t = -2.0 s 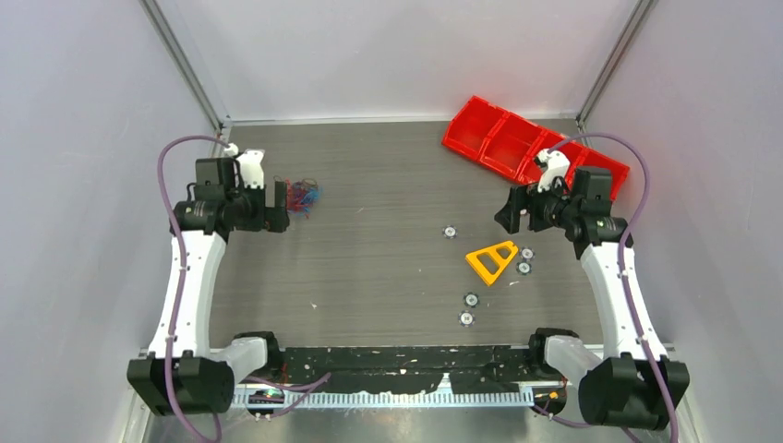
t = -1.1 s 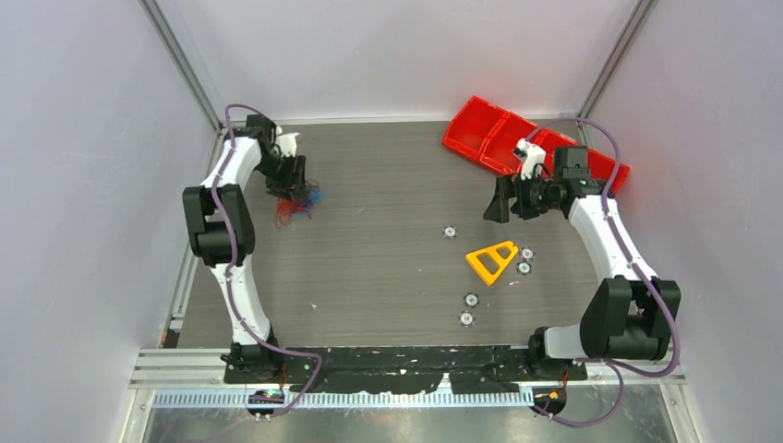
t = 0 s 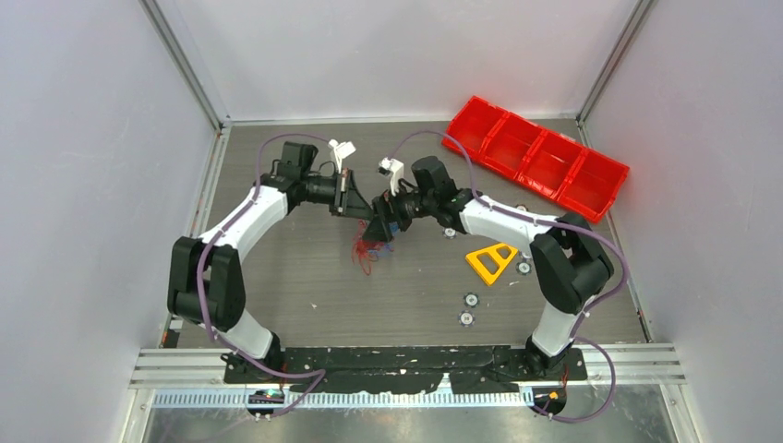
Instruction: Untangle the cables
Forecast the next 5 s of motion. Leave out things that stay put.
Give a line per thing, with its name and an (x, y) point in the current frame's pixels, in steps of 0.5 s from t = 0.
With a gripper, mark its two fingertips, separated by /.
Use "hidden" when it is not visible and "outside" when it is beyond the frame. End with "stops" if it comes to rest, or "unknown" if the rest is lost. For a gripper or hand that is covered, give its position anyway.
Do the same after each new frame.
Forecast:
red cable: (365, 248) (351, 224) (357, 218) (350, 219) (359, 230) (352, 231) (335, 225) (317, 220) (322, 233) (341, 261) (338, 262)
blue cable: (384, 241) (368, 226) (386, 217) (390, 222) (395, 236) (394, 232) (389, 218) (383, 204) (390, 214) (404, 239) (402, 242)
blue cable: (380, 245) (364, 225) (379, 216) (376, 220) (384, 234) (379, 233) (366, 224) (353, 214) (354, 226) (365, 252) (365, 252)
brown cable: (368, 240) (358, 217) (358, 203) (332, 204) (352, 214) (355, 217) (345, 212) (336, 207) (339, 223) (351, 254) (349, 258)
purple cable: (372, 246) (361, 224) (368, 212) (356, 216) (369, 224) (360, 229) (337, 233) (314, 237) (320, 250) (345, 267) (344, 269)
robot's left gripper: (377, 216)/(377, 216) (373, 206)/(373, 206) (347, 187)/(348, 188) (299, 199)/(300, 198) (300, 229)/(324, 224) (347, 229)/(368, 225) (323, 222)/(324, 221) (268, 224)/(269, 224) (287, 227)/(288, 227) (308, 216)/(327, 213) (306, 257)/(324, 250)
robot's right gripper: (365, 237)/(380, 220) (380, 228)/(385, 223) (405, 236)/(406, 235) (418, 238)/(419, 238) (399, 236)/(419, 218) (379, 231)/(399, 218) (417, 218)/(418, 217) (458, 178)/(459, 178) (461, 173)/(462, 173) (409, 212)/(430, 198) (365, 251)/(383, 233)

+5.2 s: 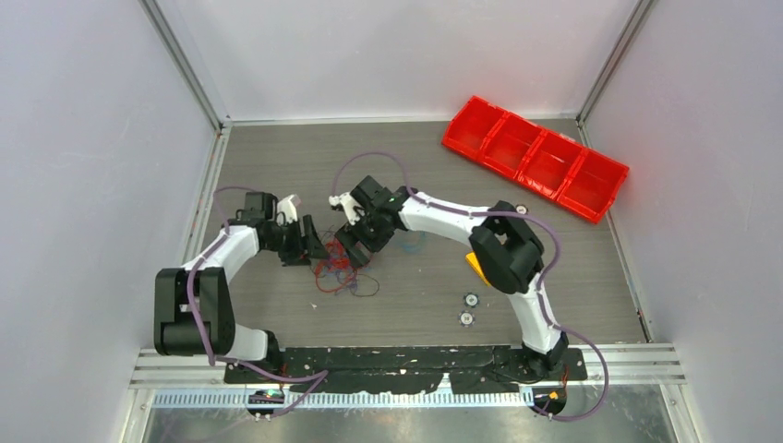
red cable: (336, 262) (329, 243) (322, 225) (316, 209) (346, 234) (366, 252) (362, 255) (362, 255) (363, 256) (363, 255) (378, 239)
blue cable: (401, 242) (385, 233) (369, 225) (355, 216) (378, 228) (394, 238) (394, 241) (394, 241) (394, 244) (397, 243) (406, 236)
blue cable: (365, 252) (349, 238) (334, 223) (321, 210) (350, 233) (371, 249) (371, 250) (373, 249) (373, 252) (374, 251) (390, 234)
brown cable: (349, 259) (321, 232) (294, 205) (265, 179) (322, 224) (358, 255) (349, 257) (350, 259) (351, 259) (353, 259) (340, 218)
purple cable: (344, 269) (315, 245) (286, 220) (283, 209) (324, 244) (345, 267) (341, 269) (344, 271) (346, 272) (346, 272) (350, 258)
robot's left gripper: (311, 261)/(328, 255) (322, 258)/(323, 257) (276, 220)/(277, 220) (206, 166)/(208, 166) (278, 162)/(279, 162) (308, 221)/(330, 223) (317, 250)/(327, 247) (313, 262)/(328, 256) (317, 252)/(332, 248) (337, 242)/(339, 242) (298, 215)/(299, 215)
robot's right gripper: (356, 266)/(372, 248) (367, 248)/(374, 240) (415, 227)/(415, 226) (446, 222)/(446, 222) (434, 239)/(445, 226) (412, 235)/(430, 215) (360, 252)/(375, 238) (345, 252)/(358, 238) (358, 252)/(359, 251) (354, 251)/(355, 250) (400, 223)/(402, 222)

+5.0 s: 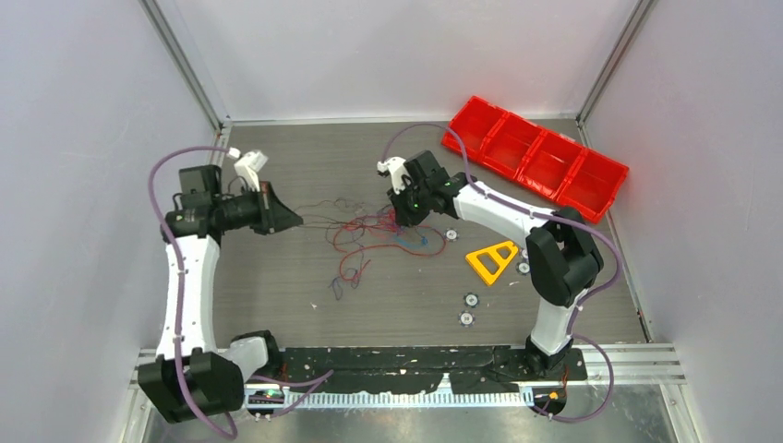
red cable: (378, 239) (398, 247) (411, 253) (407, 246) (397, 227) (389, 228) (379, 244) stops
blue cable: (406, 236) (422, 255) (435, 268) (427, 259) (408, 239) (400, 237) (402, 248) (403, 248) (407, 250) (402, 242) (396, 232)
blue cable: (389, 234) (413, 249) (428, 259) (419, 247) (397, 223) (382, 223) (374, 236) stops
brown cable: (341, 219) (310, 182) (281, 139) (269, 144) (296, 211) (304, 244) (290, 263) stops
purple cable: (350, 258) (362, 251) (366, 236) (357, 227) (356, 220) (351, 221) (337, 239) stops
robot's left gripper: (300, 218)/(301, 218) (241, 137)/(242, 137) (206, 76)/(207, 76) (188, 61)/(189, 60) (262, 189)/(263, 188) (271, 219)/(276, 218) (267, 212)/(294, 217) (308, 225)/(330, 239) (368, 234)/(381, 239) (387, 245)/(398, 246) (397, 239)/(398, 239)
robot's right gripper: (398, 223)/(400, 222) (423, 238)/(426, 235) (419, 240)/(423, 236) (415, 228)/(416, 227) (381, 169)/(381, 168) (353, 173)/(359, 167) (415, 241)/(434, 221) (439, 277)/(453, 258) (436, 270)/(437, 269) stops

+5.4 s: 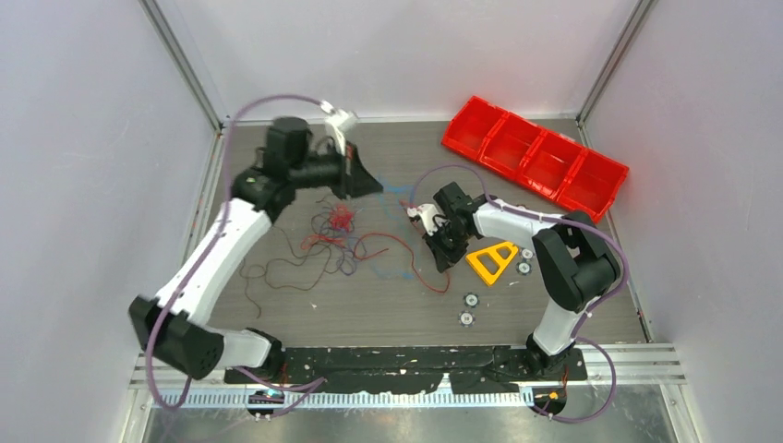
blue cable: (391, 225) (338, 142) (352, 150) (383, 195) (401, 206) (419, 204) (446, 198) (576, 163) (603, 154) (599, 169) (591, 181)
robot's left gripper: (382, 187)/(383, 187) (315, 91)/(317, 92) (330, 119)/(331, 119) (375, 169)/(375, 169) (393, 188)/(394, 189) (393, 194)/(394, 195) (340, 165)/(362, 180) (328, 177)/(354, 193) (331, 182)/(355, 197) stops
robot's right gripper: (440, 269)/(441, 269) (442, 268)/(442, 267) (425, 242)/(441, 218) (423, 202)/(438, 164) (384, 228)/(391, 185) (391, 209)/(391, 208) (449, 163)/(450, 162) (586, 104)/(587, 104) (620, 116)/(621, 116) (608, 144)/(608, 143) (589, 179)/(591, 178)

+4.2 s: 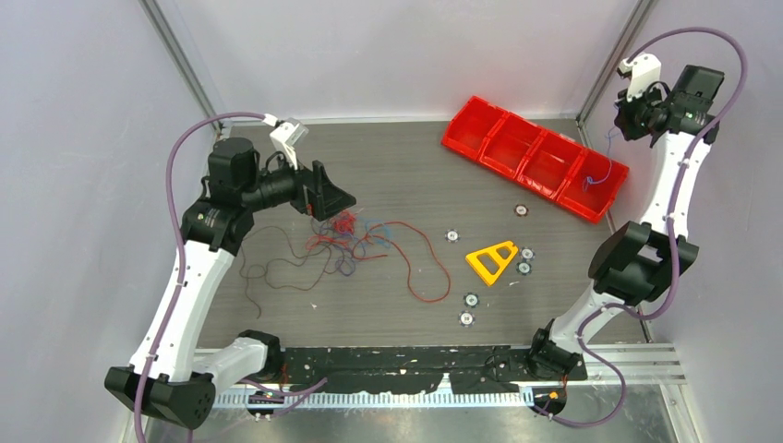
blue cable: (604, 162) (596, 174) (587, 187) (584, 188) (584, 185) (584, 184) (584, 184) (584, 184) hidden (584, 184) (584, 184)
blue cable: (371, 233) (371, 233) (371, 233) (371, 233) (371, 233) (371, 233) (372, 233) (383, 215) (451, 142) (519, 103) (552, 130)
robot's left gripper: (331, 182)/(356, 197) (335, 184)/(359, 197) (335, 192)/(359, 203) (318, 201)/(343, 215) (302, 234)/(324, 261) (311, 237)/(332, 254) (310, 234)/(332, 242) (306, 245)/(312, 246) (290, 254)/(292, 254) (288, 252)/(295, 253) (285, 197)/(312, 207)
robot's right gripper: (617, 122)/(618, 122) (598, 161)/(599, 161) (581, 189)/(595, 183) (577, 167)/(609, 152) (460, 227)/(478, 201) (393, 222)/(408, 206) (368, 231)/(377, 222) (390, 190)/(390, 189) (470, 100)/(470, 99) (532, 53)/(533, 53) (568, 82)/(569, 82)

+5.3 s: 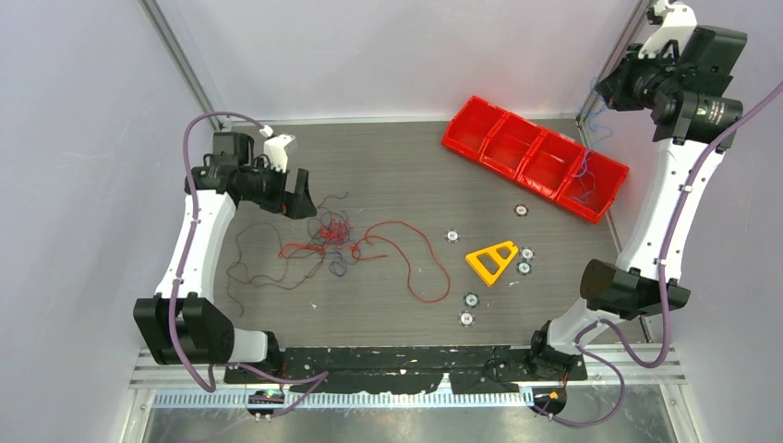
blue cable: (592, 137) (609, 150) (611, 159) (604, 172) (590, 190) stops
robot's left gripper: (289, 201)/(316, 211) (292, 199)/(319, 208) (291, 199)/(319, 208) (291, 206)/(319, 213) (291, 212)/(318, 218) (296, 218)/(323, 225) (294, 235)/(320, 237) (293, 238)/(319, 239) stops
robot's right gripper: (600, 87)/(600, 87) (634, 107)/(635, 107) (659, 98)/(660, 98) (625, 138)/(625, 138) (583, 173)/(595, 172) (559, 160)/(590, 152) (417, 230)/(435, 207) (412, 255)/(433, 238) (390, 266)/(413, 247) (371, 258)/(393, 237) (368, 252)/(372, 246)

